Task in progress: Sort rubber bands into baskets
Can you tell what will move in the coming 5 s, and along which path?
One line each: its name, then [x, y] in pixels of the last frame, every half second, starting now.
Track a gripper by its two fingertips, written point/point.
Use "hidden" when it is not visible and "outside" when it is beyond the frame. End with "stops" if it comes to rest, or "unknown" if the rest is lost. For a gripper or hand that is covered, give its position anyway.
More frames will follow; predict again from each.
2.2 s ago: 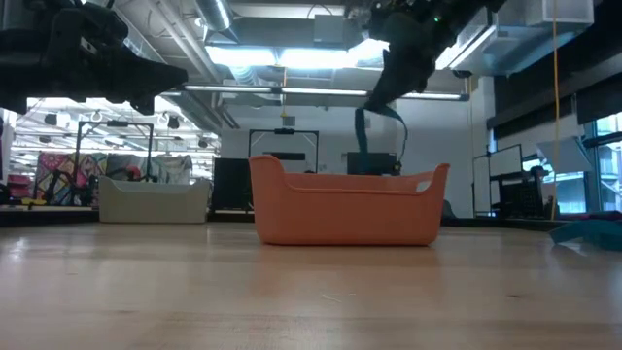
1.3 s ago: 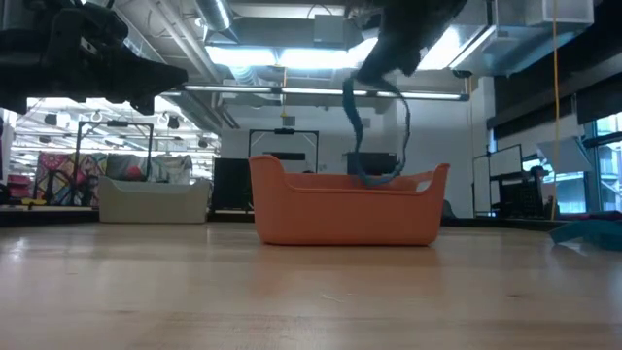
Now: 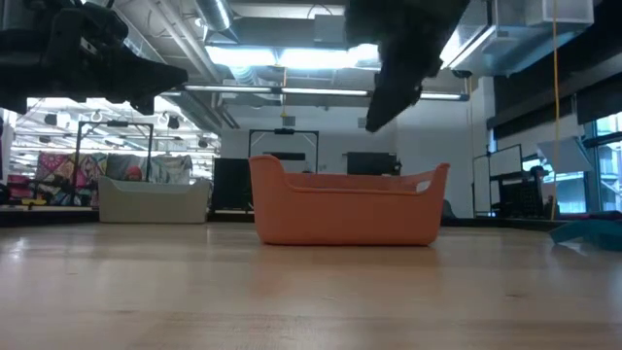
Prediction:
teal rubber band: [589, 232] [589, 232] [589, 232] [589, 232] [582, 229] [566, 221] [549, 213] [448, 169] [391, 120] [377, 133] [372, 167]
curled teal rubber band: [604, 235] [604, 235] [604, 235] [604, 235] [603, 235] [601, 234] [599, 233] [580, 232] stops
robot's right gripper: [372, 121]/[372, 132] [433, 131]/[432, 138] [514, 184]/[516, 188] [553, 224]/[561, 226] [552, 243]/[563, 246] [550, 245]/[550, 245] [484, 194]/[485, 194] [433, 134]/[434, 134] [375, 66]/[376, 67] [357, 81]/[357, 82] [356, 173]/[356, 173]

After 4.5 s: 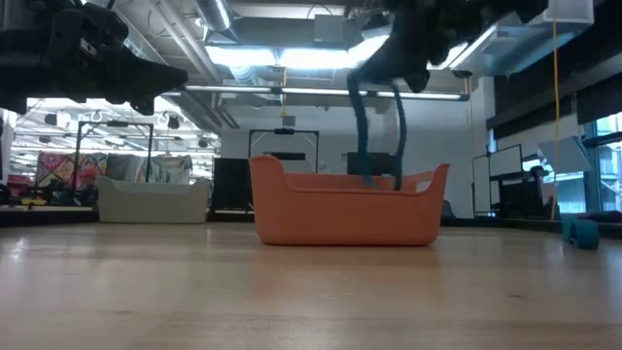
teal rubber band: [377, 133] [372, 167] [370, 182] stops
robot's right gripper: [357, 81]/[357, 82] [356, 173]/[356, 173] [357, 182]/[360, 186] [350, 176]/[354, 181] [349, 176]/[353, 180] [346, 170]/[351, 175] [360, 113]/[363, 124] [394, 105]/[395, 116] [432, 131]/[432, 138] [460, 151]/[461, 153] [492, 152]/[492, 151]

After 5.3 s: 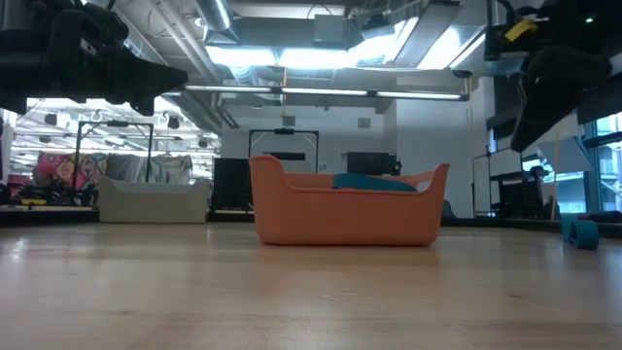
curled teal rubber band: [580, 232] [580, 232] [580, 232] [580, 232] [579, 234] [571, 234] [568, 234] [561, 235] [532, 218] [492, 187] [449, 154]
robot's right gripper: [517, 150]/[516, 147] [556, 176]/[564, 177] [548, 176]/[562, 181] [555, 187]/[567, 193] [572, 227]/[595, 229] [569, 247]/[593, 247] [572, 253]/[580, 252] [557, 248]/[557, 247] [514, 212]/[514, 212] [490, 183]/[490, 183] [455, 137]/[455, 137]

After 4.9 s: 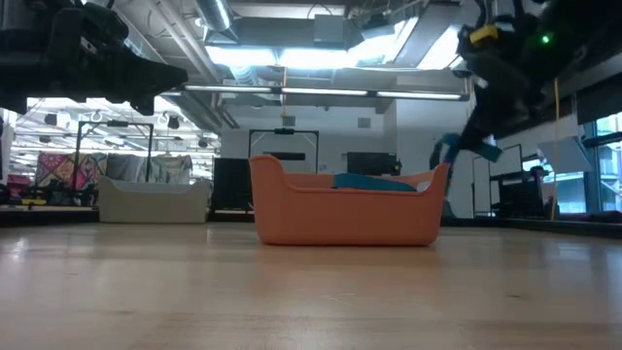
curled teal rubber band: [460, 162] [407, 119] [389, 111] [367, 146] [360, 162] [358, 171] [356, 181] stops
robot's right gripper: [461, 147]/[462, 147] [417, 106]/[417, 106] [400, 91]/[400, 91] [370, 132]/[371, 132] [359, 168]/[360, 168] [359, 168]/[365, 170] [368, 133]/[373, 140] [400, 117]/[401, 133] [441, 109]/[438, 127] [482, 117]/[480, 131] [553, 176]/[550, 187]

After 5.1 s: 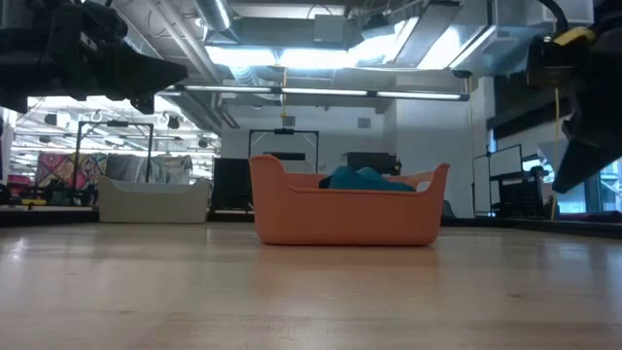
thin red rubber band: hidden hidden hidden hidden hidden [605, 238] [547, 218] [432, 173] [319, 129] [263, 109] [242, 100]
robot's left gripper: [187, 70]/[187, 70] [187, 70]/[187, 70] [188, 71]/[188, 71] [188, 72]/[188, 71] [188, 72]/[188, 71] [188, 72]/[188, 71] [188, 72]/[188, 71] [189, 73]/[187, 71] [191, 74]/[185, 64] [214, 67]/[207, 53] [248, 63]/[243, 48]
robot's right gripper: [564, 184]/[561, 193] [614, 205]/[599, 215] outside outside outside outside [500, 176]/[500, 176] [387, 118]/[387, 118] [316, 70]/[316, 70] [265, 54]/[265, 54] [255, 43]/[255, 43]

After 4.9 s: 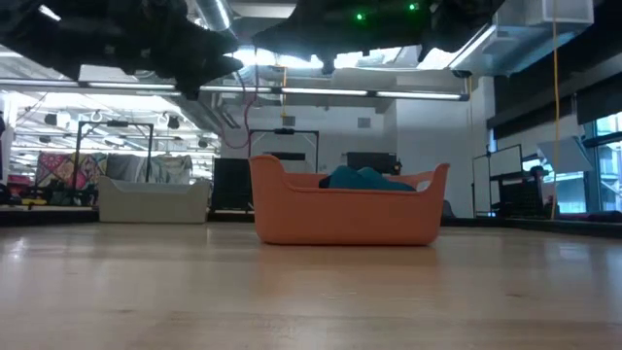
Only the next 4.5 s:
thin red rubber band: [241, 100] [247, 101] [251, 94] [247, 118] [223, 141] [203, 153] [189, 170] [177, 189] hidden hidden
robot's left gripper: [243, 63]/[238, 48] [257, 60]/[255, 51] [257, 52]/[257, 52] [252, 75]/[252, 75] [227, 99]/[227, 99] [200, 113]/[200, 113] [181, 156]/[181, 156] [176, 171]/[180, 173] [175, 172]/[182, 174] [234, 133]/[238, 130]
robot's right gripper: [255, 42]/[255, 42] [252, 37]/[252, 37] [249, 29]/[249, 29] [264, 16]/[269, 30] [303, 39]/[302, 51] [341, 56]/[332, 72] [338, 64]/[331, 78] stops

